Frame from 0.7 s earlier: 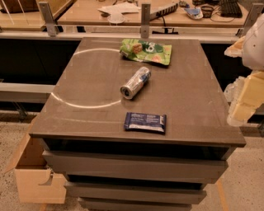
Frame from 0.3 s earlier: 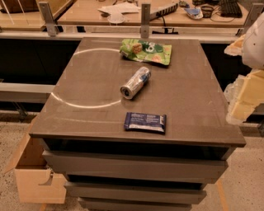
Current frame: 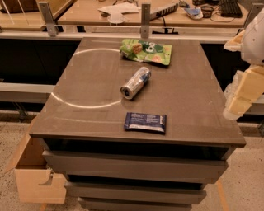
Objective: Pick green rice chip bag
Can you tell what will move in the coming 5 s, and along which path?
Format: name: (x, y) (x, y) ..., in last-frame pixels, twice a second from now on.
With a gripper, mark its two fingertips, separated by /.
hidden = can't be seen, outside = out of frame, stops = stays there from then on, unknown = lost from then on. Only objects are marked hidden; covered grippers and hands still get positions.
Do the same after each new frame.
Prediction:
green rice chip bag: (146, 52) (146, 52) (146, 52) (146, 52) (146, 52) (146, 52) (146, 52) (145, 51) (145, 49) (141, 48) (133, 48)
robot gripper: (229, 116)/(224, 47) (202, 83)/(213, 30) (178, 64)/(197, 22) (169, 58)/(194, 20) (161, 56)/(188, 22) (154, 57)/(180, 25) (146, 58)/(172, 29) (146, 59)/(167, 34) (147, 57)/(158, 44) (144, 53)/(149, 44) (140, 45)/(142, 39)

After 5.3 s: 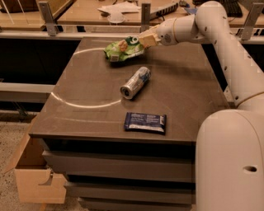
green rice chip bag: (127, 49) (131, 57) (132, 59) (132, 59) (132, 59) (132, 59) (132, 59) (132, 59) (130, 59) (128, 55) (125, 50)
robot gripper: (138, 40)/(138, 36) (137, 32)/(136, 28) (136, 30)/(136, 26) (137, 32)/(137, 28) (140, 38)/(139, 35) (139, 56)/(147, 32) (139, 66)/(148, 35) (135, 65)/(142, 43) (131, 62)/(135, 48) (130, 53)/(131, 45) (127, 40)/(127, 37)

